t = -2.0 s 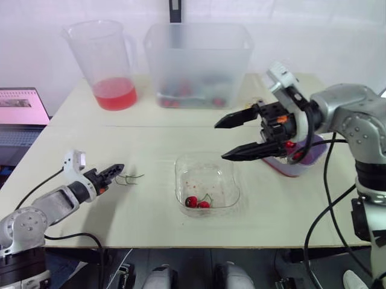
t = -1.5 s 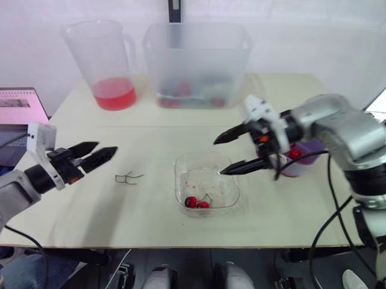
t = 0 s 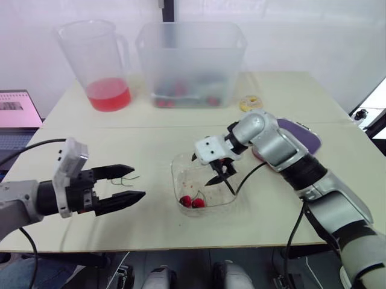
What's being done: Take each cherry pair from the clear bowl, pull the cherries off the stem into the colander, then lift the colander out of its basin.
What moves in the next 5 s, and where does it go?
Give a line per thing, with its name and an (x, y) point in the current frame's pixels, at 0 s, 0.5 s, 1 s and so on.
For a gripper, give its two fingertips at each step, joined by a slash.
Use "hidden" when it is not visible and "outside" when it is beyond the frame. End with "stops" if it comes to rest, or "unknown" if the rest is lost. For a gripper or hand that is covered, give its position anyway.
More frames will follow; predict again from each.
red cherry: (200, 204) (200, 204) (197, 197) (195, 194) (195, 194) (194, 193) (191, 190) (189, 189) (188, 190) (191, 187) (194, 185)
red cherry: (186, 201) (186, 201) (186, 201) (186, 201) (186, 201) (187, 201) (189, 201) (190, 201) (189, 202) (192, 201) (195, 199)
green forked cherry stem: (201, 196) (201, 196) (192, 191) (188, 188) (188, 188) (185, 188) (182, 189) (178, 190) (178, 191) (180, 190) (183, 188)
left gripper: (134, 169)/(146, 193) (137, 172)/(147, 196) (141, 174)/(150, 198) (143, 172)/(152, 197) (142, 169)/(150, 195) (141, 168)/(149, 194) (141, 167)/(149, 192) (141, 166)/(149, 191) (141, 166)/(149, 191) (140, 163)/(148, 188) (139, 161)/(148, 185)
right gripper: (192, 160)/(204, 185) (187, 179)/(204, 203) (191, 170)/(205, 195) (200, 166)/(206, 193) (199, 174)/(197, 200) (196, 180)/(193, 201) (196, 181)/(196, 197) (195, 181)/(197, 193) (188, 175)/(187, 192) (190, 177)/(189, 190) (192, 179)/(191, 189)

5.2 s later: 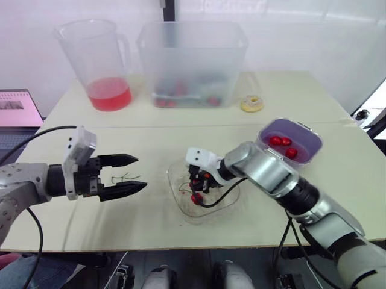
red cherry: (195, 184) (200, 129) (204, 73) (200, 78) (195, 81) (188, 84) (185, 96) (188, 113) (191, 115) (190, 116) (195, 117)
red cherry: (197, 198) (191, 150) (192, 87) (189, 91) (184, 93) (177, 95) (172, 104) (172, 118) (175, 121) stops
green forked cherry stem: (184, 188) (187, 131) (193, 66) (191, 69) (187, 72) (181, 73) (179, 83) (183, 98) (187, 101) stops
left gripper: (139, 160)/(148, 184) (151, 109)/(165, 122) (168, 60)/(190, 57) (189, 60)/(199, 57) (192, 60)/(197, 58) (183, 61)/(187, 60) (182, 71)/(185, 71) (189, 87)/(192, 88) (193, 91)/(196, 92) stops
right gripper: (192, 179)/(192, 188) (200, 124)/(194, 134) (207, 68)/(197, 75) (205, 72)/(194, 80) (205, 76)/(190, 89) (208, 79)/(185, 99) (204, 91)/(184, 110) (195, 107)/(184, 118) (191, 110)/(178, 118) (193, 112)/(181, 119) (199, 115)/(189, 121)

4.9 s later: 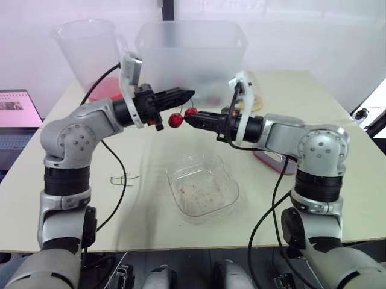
red cherry: (191, 114) (215, 127) (256, 138) (299, 145) (304, 149) (304, 149) hidden hidden hidden (304, 149) (304, 149)
red cherry: (176, 120) (175, 117) (175, 115) (178, 114) (183, 111) (185, 111) (185, 113) (197, 131) (242, 144) (288, 136) (282, 140)
green forked cherry stem: (186, 101) (184, 99) (183, 99) (185, 98) (191, 95) (193, 96) (193, 98) (194, 99) (185, 107) (168, 128) (162, 137)
left gripper: (192, 90)/(195, 92) (191, 85)/(194, 87) (190, 83)/(193, 84) (191, 81)/(194, 82) (198, 76)/(201, 78) (201, 77)/(204, 79) (200, 79)/(203, 80) (200, 78)/(203, 79) (192, 87)/(195, 88) (175, 112)/(178, 113) (168, 121)/(171, 122)
right gripper: (194, 112)/(184, 119) (216, 125)/(209, 131) (256, 135)/(251, 142) (283, 123)/(276, 135) (234, 101)/(223, 117) (187, 103)/(177, 114) (186, 107)/(177, 113) (198, 126)/(190, 133) (242, 139)/(236, 147) (289, 125)/(284, 137) (283, 111)/(282, 134)

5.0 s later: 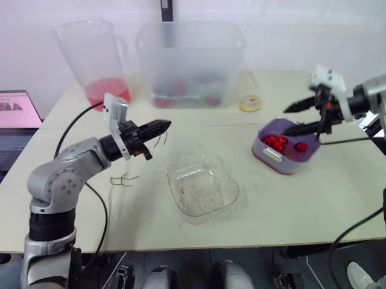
red cherry: (282, 140) hidden hidden hidden (287, 141) (287, 141) (287, 141) (288, 141) (292, 134) (303, 115) (307, 109)
green forked cherry stem: (162, 137) (141, 160) (125, 178) stops
purple colander: (289, 145) (289, 145) (289, 145) (289, 145) (289, 145) (289, 145) (289, 145) (290, 144) (295, 138) (304, 120) (307, 114)
left gripper: (168, 121)/(171, 122) (146, 147)/(148, 149) (122, 163)/(128, 166) (112, 139)/(126, 151) (165, 132)/(166, 165) (164, 129)/(170, 159) (164, 126)/(174, 154) (164, 124)/(178, 149) (169, 124)/(181, 150) (176, 123)/(187, 149) (177, 123)/(187, 149)
right gripper: (283, 111)/(282, 134) (250, 120)/(255, 147) (224, 127)/(234, 158) (245, 128)/(247, 155) (304, 136)/(292, 157) (295, 143)/(286, 158) (285, 149)/(279, 159) (277, 154)/(274, 159) (282, 149)/(279, 154) (292, 134)/(289, 139) (294, 126)/(290, 131)

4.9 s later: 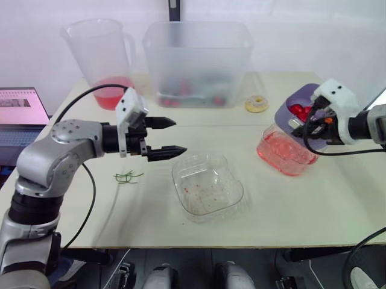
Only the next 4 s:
red cherry: (306, 111) (311, 104) (308, 111) (303, 116) (297, 122) (274, 116) (234, 123) (224, 138) (225, 138)
purple colander: (306, 116) (309, 107) (305, 112) (301, 118) (297, 124) (271, 115) (229, 119) (220, 134) (220, 135)
left gripper: (177, 123)/(188, 149) (177, 122)/(187, 147) (176, 122)/(187, 147) (172, 124)/(183, 148) (166, 125)/(178, 148) (154, 131)/(168, 152) (141, 137)/(157, 156) (133, 135)/(151, 154) (128, 133)/(147, 150)
right gripper: (294, 129)/(290, 134) (295, 117)/(291, 120) (291, 121)/(287, 124) (289, 127)/(284, 131) (286, 134)/(282, 138) (267, 130)/(263, 134) (230, 135)/(227, 140) (234, 130)/(231, 140) (260, 95)/(254, 115)

